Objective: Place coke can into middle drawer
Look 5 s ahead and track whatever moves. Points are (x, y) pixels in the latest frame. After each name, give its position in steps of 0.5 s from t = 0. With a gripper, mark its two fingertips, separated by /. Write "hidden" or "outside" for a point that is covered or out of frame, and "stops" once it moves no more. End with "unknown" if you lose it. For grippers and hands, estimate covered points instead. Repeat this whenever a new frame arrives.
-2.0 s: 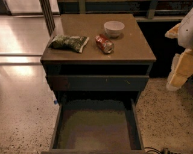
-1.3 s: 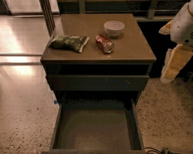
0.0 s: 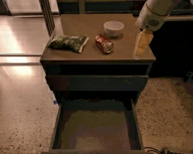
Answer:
robot gripper: (137, 58)/(136, 24) (132, 56)/(132, 24) (127, 54)/(128, 24) (123, 52)/(125, 23) (121, 51)/(123, 23) (118, 52)/(121, 24) (112, 52)/(115, 26) (111, 52)/(114, 27) (110, 51)/(114, 27) (107, 50)/(112, 26) (104, 50)/(110, 26)

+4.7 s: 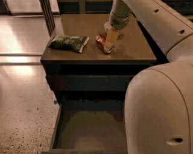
red coke can: (105, 44) (105, 44) (105, 44) (105, 44) (103, 45) (102, 45) (101, 45) (100, 44) (101, 41) (102, 41) (104, 46)
robot gripper: (106, 50)/(112, 26) (103, 50)/(109, 26) (99, 50)/(106, 27) (96, 53)/(105, 31) (97, 53)/(104, 36) (99, 51)/(103, 41) (99, 51)/(102, 41) (98, 49)/(102, 40) (99, 47)/(102, 37) (99, 48)/(103, 37) (101, 54)/(104, 43)

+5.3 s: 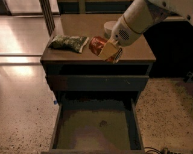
red coke can: (106, 50) (109, 70) (109, 74) (107, 99) (105, 113) (104, 121) (102, 125) (101, 124) (100, 121) (99, 119) (99, 119)
robot gripper: (102, 58)/(105, 47) (106, 78)/(109, 67) (106, 82)/(109, 71) (104, 107)/(107, 96) (102, 120)/(105, 110) (101, 128)/(104, 118) (99, 132)/(102, 123) (98, 130)/(101, 122) (97, 127)/(100, 118) (97, 124)/(99, 116) (97, 124)/(99, 117)

